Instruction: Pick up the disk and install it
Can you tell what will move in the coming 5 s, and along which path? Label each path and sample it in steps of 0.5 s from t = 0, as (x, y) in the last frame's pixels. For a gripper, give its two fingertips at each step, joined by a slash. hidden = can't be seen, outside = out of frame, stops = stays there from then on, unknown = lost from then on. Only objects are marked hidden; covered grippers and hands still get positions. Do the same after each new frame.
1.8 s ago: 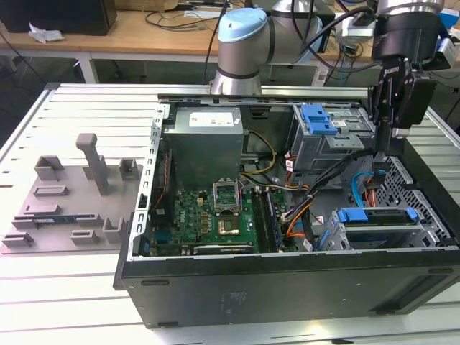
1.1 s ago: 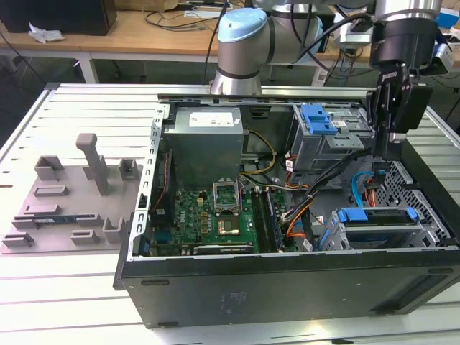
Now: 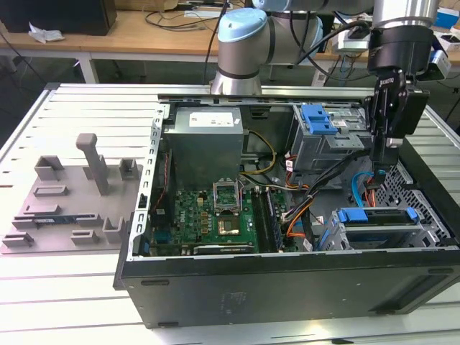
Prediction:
black SATA power connector: (381, 166) (381, 166) (381, 166) (381, 166) (382, 167) (382, 167) (383, 168) (385, 170) (388, 172) (389, 175) (390, 178)
gripper: (378, 160)/(387, 163) (378, 161)/(386, 164) (377, 163)/(385, 165) (379, 165)/(383, 166) (379, 165)/(383, 167) (379, 165)/(382, 166) (380, 166)/(382, 167) (383, 168)/(385, 169) (386, 169)/(388, 170) (387, 171)/(389, 172) (387, 174)/(390, 175)

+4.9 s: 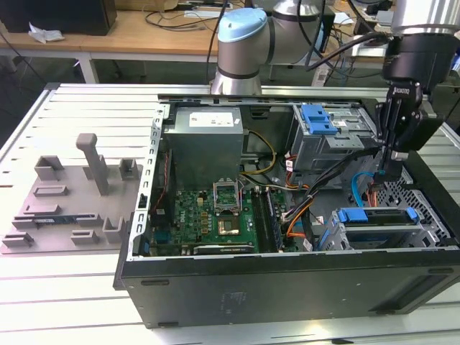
black SATA power connector: (390, 178) (391, 182) (392, 184) (393, 184) (393, 185) (394, 186) (394, 187) (394, 188) (394, 189) (394, 190) (397, 192)
gripper: (387, 173)/(389, 175) (390, 178)/(392, 180) (391, 178)/(393, 180) (392, 178)/(394, 181) (393, 178)/(395, 181) (392, 177)/(394, 179) (389, 176)/(392, 179) (389, 179)/(392, 182) (392, 184)/(395, 187) (392, 184)/(395, 188) (395, 187)/(397, 191)

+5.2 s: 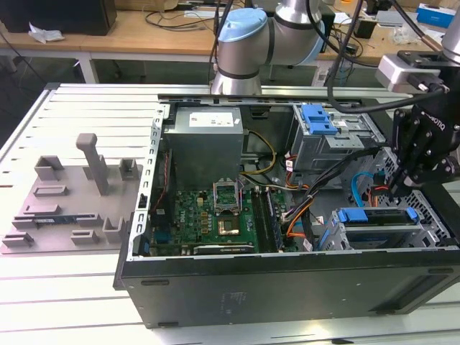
gripper: (395, 188)/(398, 191) (395, 188)/(398, 192) (397, 191)/(400, 195) (398, 192)/(400, 195) (398, 192)/(400, 196) (398, 193)/(401, 197) stops

